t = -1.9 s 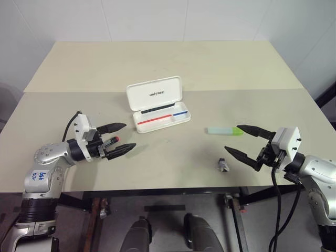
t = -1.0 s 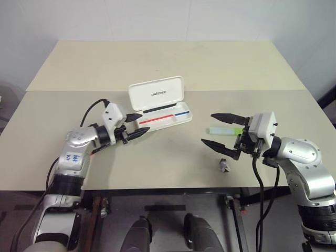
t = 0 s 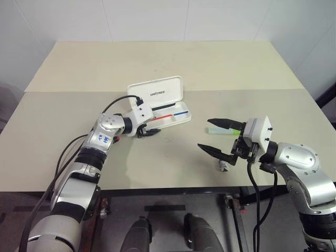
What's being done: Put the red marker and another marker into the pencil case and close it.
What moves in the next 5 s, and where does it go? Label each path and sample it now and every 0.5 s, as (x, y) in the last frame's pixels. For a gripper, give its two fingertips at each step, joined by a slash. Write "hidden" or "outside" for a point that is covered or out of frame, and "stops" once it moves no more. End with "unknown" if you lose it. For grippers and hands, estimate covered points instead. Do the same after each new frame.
white pencil case: (159, 104) (161, 104) (162, 112) (164, 119) (165, 124) (166, 129) stops
red and black marker: (99, 148) (99, 148) hidden hidden hidden hidden hidden hidden (102, 155) (102, 155) (99, 148)
left gripper: (155, 118)/(161, 130) (158, 118)/(163, 130) (159, 125)/(163, 139) (159, 133)/(164, 148) (161, 138)/(165, 159) (166, 141)/(167, 164) (153, 129)/(159, 153) (126, 135)/(134, 158) (100, 141)/(109, 162) (99, 146)/(105, 159) (101, 144)/(104, 150)
right gripper: (207, 120)/(197, 144) (210, 117)/(200, 140) (209, 115)/(198, 139) (207, 114)/(197, 138) (206, 111)/(196, 136) (203, 112)/(193, 137) (196, 116)/(187, 140) (200, 125)/(194, 148) (204, 133)/(200, 157) (202, 128)/(198, 153) (202, 124)/(197, 150)

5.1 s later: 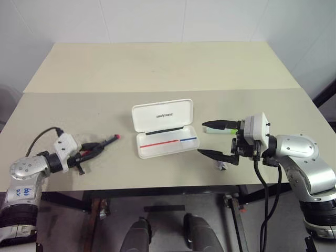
white pencil case: (165, 129) (165, 129) (167, 129) (166, 129) (164, 129) (161, 129) (160, 129) stops
red and black marker: (99, 146) (128, 125) (169, 132) (173, 134) (170, 134) (167, 133) (165, 133) stops
pale blue highlighter with green cap: (224, 130) (224, 130) (225, 131) (225, 131) (223, 130) (221, 128) (219, 128) (218, 128) (216, 130) (205, 121) (181, 132)
left gripper: (101, 144)/(104, 148) (129, 123)/(131, 129) (169, 129)/(171, 136) (172, 127)/(173, 139) (161, 127)/(163, 145) (151, 127)/(152, 151) (137, 127)/(139, 153) (130, 124)/(134, 152) (133, 125)/(138, 153) (134, 130)/(136, 157) (127, 137)/(131, 162)
right gripper: (202, 124)/(197, 150) (202, 122)/(196, 148) (210, 124)/(200, 148) (216, 125)/(204, 148) (220, 120)/(212, 142) (224, 116)/(220, 135) (224, 117)/(222, 134) (225, 120)/(222, 135) (223, 127)/(222, 135) (212, 117)/(211, 127) (188, 128)/(188, 137)

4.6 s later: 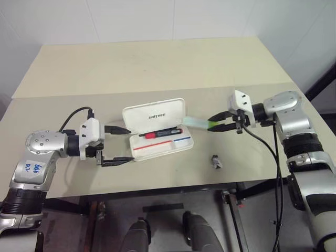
pale blue highlighter with green cap: (201, 123) (176, 134) (155, 144) (151, 148) (153, 149) (155, 148) stops
small gray and white eraser: (216, 162) (216, 162) (216, 162) (216, 162) (217, 162) (218, 162) (218, 162) (218, 162) (217, 161) (206, 155) (199, 149)
left gripper: (132, 132)/(135, 158) (126, 138)/(131, 163) (121, 142)/(127, 166) (121, 142)/(127, 166) (123, 141)/(129, 165) (132, 141)/(137, 166) (142, 136)/(145, 161) (150, 133)/(151, 156) (150, 133)/(150, 156) (148, 134)/(149, 158) (143, 135)/(146, 160)
right gripper: (208, 120)/(207, 130) (183, 130)/(183, 139) (162, 138)/(163, 148) (157, 140)/(161, 152) (159, 134)/(166, 155) (181, 126)/(177, 149) (211, 136)/(197, 152) (231, 155)/(211, 162) (226, 158)/(212, 163) (207, 153)/(201, 158) (199, 147)/(195, 152)

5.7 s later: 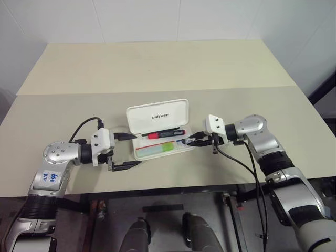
white pencil case: (161, 129) (161, 129) (162, 129) (162, 130) (164, 129) (166, 129) (168, 133) (171, 140) (172, 142) stops
left gripper: (138, 137)/(142, 162) (136, 137)/(139, 156) (134, 136)/(136, 148) (131, 132)/(132, 136) (116, 113)/(117, 114) (127, 99)/(128, 101) (150, 107)/(151, 109) (170, 133)/(171, 135) (181, 142)/(182, 144) (172, 131)/(172, 132) (124, 130)/(131, 152)
right gripper: (188, 138)/(186, 144) (199, 134)/(195, 146) (214, 131)/(207, 149) (225, 128)/(215, 150) (221, 125)/(212, 148) (219, 126)/(209, 149) (220, 128)/(208, 150) (224, 129)/(209, 150) (224, 127)/(208, 147) (218, 126)/(203, 146) (224, 127)/(208, 146)

